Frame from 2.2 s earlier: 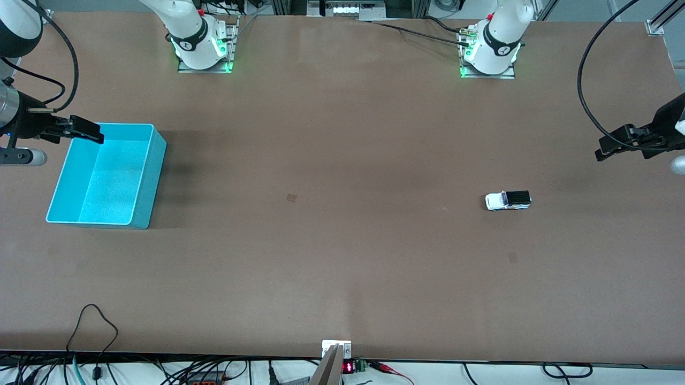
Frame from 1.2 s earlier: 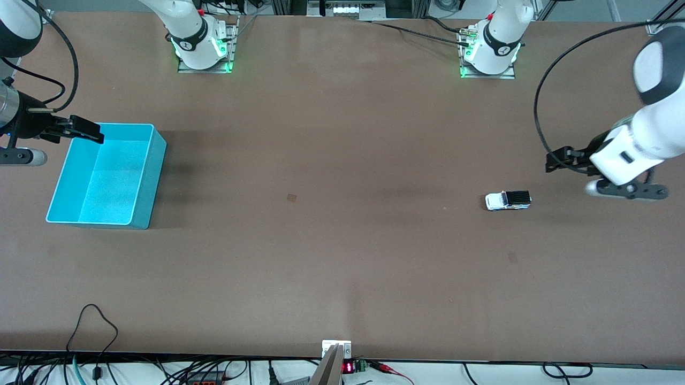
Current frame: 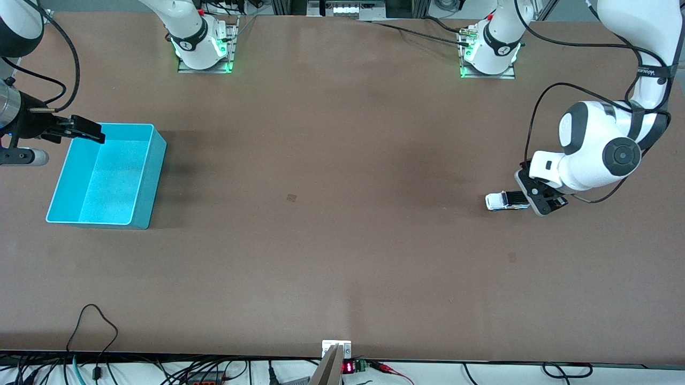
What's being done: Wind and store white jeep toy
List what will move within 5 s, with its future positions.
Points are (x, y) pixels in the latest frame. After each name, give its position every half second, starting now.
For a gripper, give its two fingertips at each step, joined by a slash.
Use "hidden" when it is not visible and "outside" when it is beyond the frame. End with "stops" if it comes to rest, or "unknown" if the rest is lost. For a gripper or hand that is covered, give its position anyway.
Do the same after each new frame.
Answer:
robot's left gripper: (522, 175)/(538, 201) (519, 179)/(526, 207) (518, 182)/(524, 209) (517, 181)/(521, 208) (515, 180)/(519, 207) (512, 180)/(516, 206) (509, 188)/(511, 203) (510, 186)/(512, 201) stops
robot's right gripper: (62, 139)/(102, 140) (61, 139)/(101, 140) (57, 139)/(96, 140) (57, 139)/(96, 140) (57, 139)/(97, 140) (72, 147)/(110, 147) stops

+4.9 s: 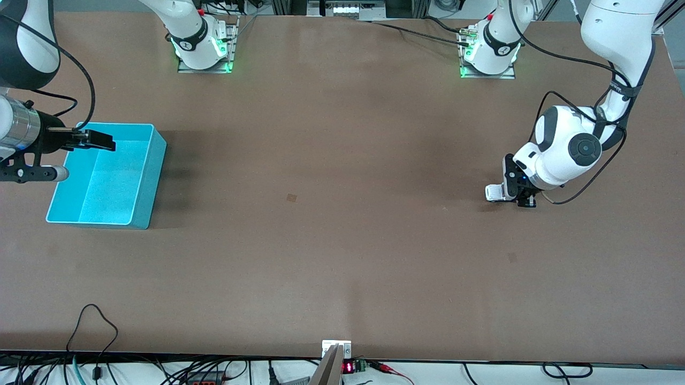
white jeep toy: (508, 192) (510, 192) (515, 192) (526, 192) (537, 191) (546, 191) (553, 191) (549, 191) (524, 191) (493, 191) (448, 190)
robot's left gripper: (514, 185)/(516, 199) (514, 184)/(516, 199) (521, 184)/(523, 199) (530, 184)/(533, 198) (543, 183)/(546, 197) (553, 183)/(555, 197) (560, 183)/(563, 197) (563, 182)/(566, 201) (577, 168)/(579, 197) (569, 170)/(572, 202) (557, 178)/(564, 211)

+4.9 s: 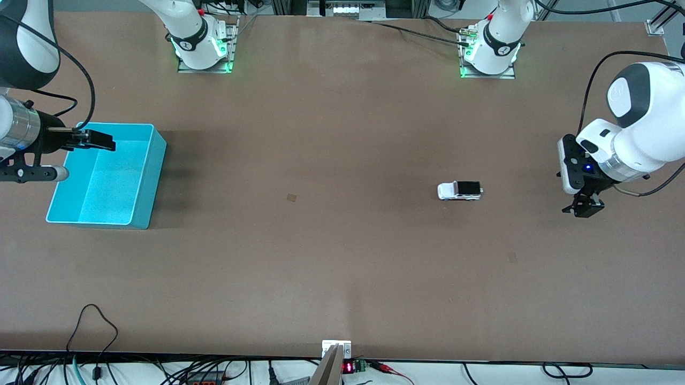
white jeep toy: (460, 190) (413, 190) (363, 190) (322, 190) (294, 190) (285, 190) stops
robot's left gripper: (560, 177)/(566, 210) (545, 180)/(560, 212) (538, 180)/(569, 204) (536, 187)/(571, 196) (566, 185)/(605, 186) (573, 184)/(612, 182) (577, 182)/(616, 179) (587, 182)/(626, 179) stops
robot's right gripper: (74, 147)/(112, 147) (74, 147)/(112, 147) (74, 147)/(112, 147) (74, 147)/(112, 147) (75, 147)/(112, 147) (77, 148)/(114, 149) (83, 151)/(119, 152) (116, 155)/(150, 161) (160, 144)/(188, 161) (216, 149)/(231, 174) (240, 157)/(245, 185)

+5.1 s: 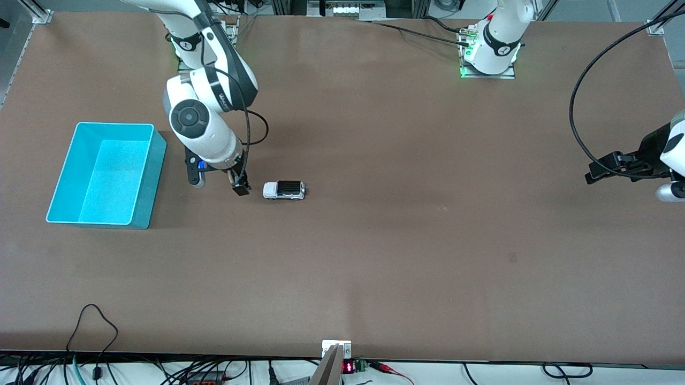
white jeep toy: (285, 190) (285, 190) (285, 190) (285, 190) (285, 190) (285, 191) (285, 191) (259, 185) (195, 172) (139, 162) (98, 159)
robot's right gripper: (243, 159)/(247, 188) (263, 170)/(265, 198) (271, 171)/(272, 199) (279, 178)/(279, 205) (286, 177)/(285, 204) (288, 178)/(288, 203) (288, 185)/(289, 199) (264, 173)/(271, 187) (192, 164)/(204, 176) (119, 148)/(135, 155) (91, 152)/(108, 156)

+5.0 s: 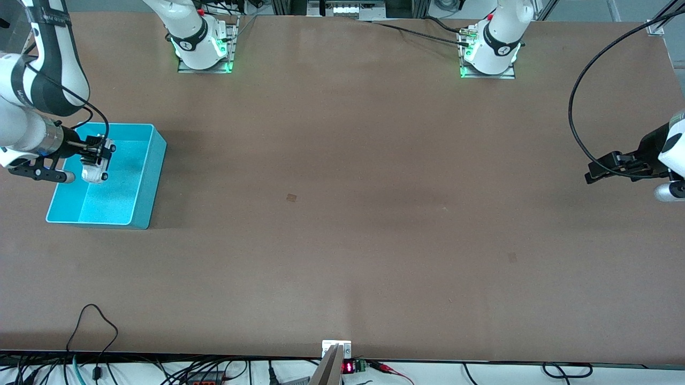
white jeep toy: (97, 159) (102, 170) (118, 173) (123, 175) (127, 177) stops
robot's right gripper: (91, 153)/(108, 156) (95, 164)/(111, 166) (112, 167)/(127, 169) (115, 170)/(130, 172) (121, 172)/(136, 173) (122, 172)/(137, 173) (116, 172)/(139, 174) (90, 172)/(120, 174) (51, 151)/(89, 153) (26, 136)/(70, 136) (35, 134)/(77, 135)

